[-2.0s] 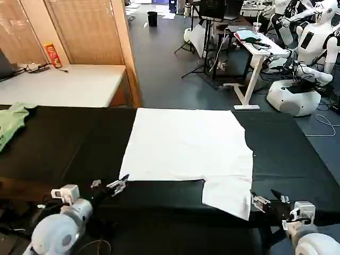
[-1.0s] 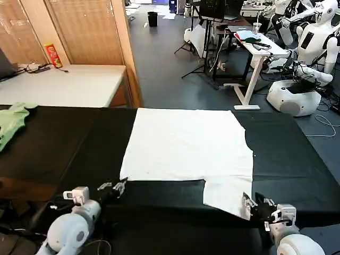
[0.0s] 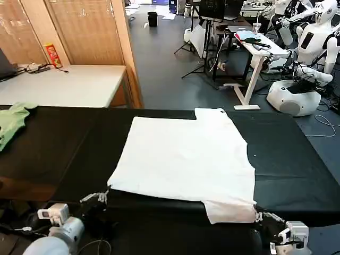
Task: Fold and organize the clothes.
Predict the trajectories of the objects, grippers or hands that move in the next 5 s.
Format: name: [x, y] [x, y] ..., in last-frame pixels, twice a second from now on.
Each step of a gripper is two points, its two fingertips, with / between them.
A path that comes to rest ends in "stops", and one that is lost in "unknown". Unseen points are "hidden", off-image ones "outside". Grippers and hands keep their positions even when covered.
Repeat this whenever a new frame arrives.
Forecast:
white T-shirt: [190, 161] [189, 154] [189, 146] [189, 145] [189, 145] [190, 146] [192, 147] [192, 148] [191, 150] [187, 157] [183, 161]
robot's left gripper: [111, 182]/[111, 182] [115, 160]/[115, 160] [123, 150]/[123, 150] [116, 150]/[133, 151] [117, 162]/[133, 162] [124, 168]/[124, 168] [109, 170]/[127, 170] [117, 162]/[126, 163] [122, 165]/[122, 165] [115, 178]/[115, 178] [99, 187]/[119, 188]
robot's right gripper: [252, 187]/[252, 187] [250, 155]/[250, 155] [243, 147]/[243, 147] [237, 152]/[254, 151] [242, 169]/[257, 168] [250, 175]/[250, 175] [253, 183]/[253, 183] [252, 183]/[252, 183] [253, 184]/[253, 184] [253, 189]/[253, 189] [244, 194]/[262, 191]

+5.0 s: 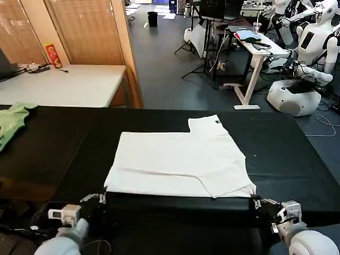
white T-shirt: [183, 161] [183, 161] [183, 161] [183, 161] [183, 161] [183, 161] [183, 161] [181, 164] [180, 170] [181, 174] [181, 175]
robot's left gripper: [99, 187]/[119, 188] [95, 171]/[115, 172] [103, 139]/[120, 138] [117, 127]/[132, 127] [119, 130]/[133, 130] [124, 131]/[130, 131] [127, 131]/[127, 131] [123, 130]/[123, 130] [116, 148]/[116, 148] [115, 166]/[115, 166] [106, 168]/[124, 172]
robot's right gripper: [244, 194]/[262, 191] [247, 164]/[267, 161] [236, 127]/[253, 125] [225, 121]/[240, 121] [219, 121]/[233, 121] [218, 126]/[225, 126] [221, 122]/[221, 122] [230, 118]/[230, 118] [235, 141]/[235, 141] [236, 162]/[236, 162] [232, 167]/[250, 162]

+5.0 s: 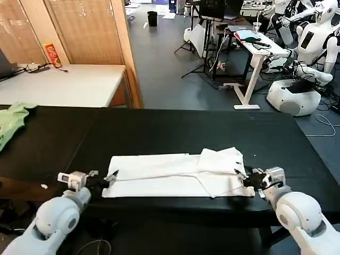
white T-shirt: [181, 175] [181, 175] [181, 175] [179, 173] [176, 172] [176, 172] [176, 172] [161, 171] [132, 167] [146, 168] [153, 168]
robot's left gripper: [106, 168]/[124, 172] [109, 155]/[126, 155] [119, 159]/[122, 158] [121, 153]/[121, 153] [107, 147]/[123, 148] [106, 156]/[122, 155] [113, 168]/[115, 167] [105, 163]/[105, 163] [75, 154]/[75, 154] [139, 155]/[139, 155] [165, 159]/[165, 159]
robot's right gripper: [232, 167]/[250, 162] [232, 147]/[248, 145] [228, 148]/[239, 148] [235, 149]/[235, 149] [229, 145]/[246, 145] [237, 142]/[255, 142] [246, 138]/[267, 138] [247, 138]/[268, 137] [247, 140]/[267, 140] [251, 147]/[272, 148] [248, 150]/[268, 151]

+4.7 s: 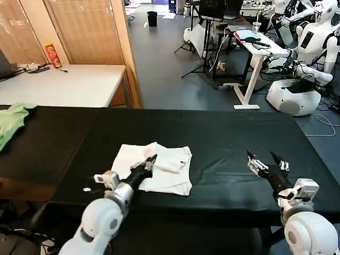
white T-shirt: [151, 168] [153, 169] [155, 169] [155, 169] [155, 169] [155, 169] [155, 169] [149, 168] [142, 166] [134, 164] [126, 161]
robot's left gripper: [155, 155]/[155, 155] [171, 162]/[171, 162] [169, 161]/[184, 160] [163, 148]/[177, 145] [128, 148]/[145, 148] [122, 150]/[139, 150] [121, 153]/[137, 152] [121, 158]/[131, 154] [126, 161]/[126, 161] [99, 149]/[99, 149] [67, 129]/[67, 129]
robot's right gripper: [251, 148]/[272, 149] [247, 150]/[268, 151] [243, 152]/[263, 152] [221, 153]/[239, 151] [175, 157]/[191, 150] [167, 161]/[182, 153] [189, 148]/[206, 143] [200, 146]/[218, 142] [202, 146]/[219, 142] [205, 146]/[222, 142] [201, 147]/[219, 143]

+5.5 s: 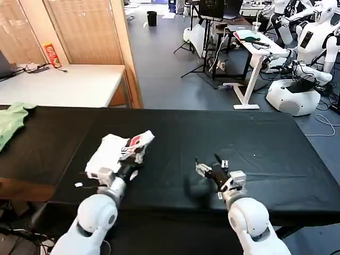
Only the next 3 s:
white T-shirt: [118, 158] [129, 161] [129, 161] [135, 160] [159, 157] [164, 156] [164, 156]
robot's left gripper: [126, 142]/[143, 143] [138, 137]/[156, 140] [125, 139]/[143, 142] [115, 144]/[133, 146] [111, 148]/[130, 149] [107, 149]/[126, 151] [105, 167]/[124, 167]
robot's right gripper: [200, 153]/[217, 150] [175, 158]/[192, 156] [165, 158]/[172, 157] [166, 154]/[167, 154] [189, 146]/[189, 146] [204, 144]/[220, 139] [220, 160]/[240, 156]

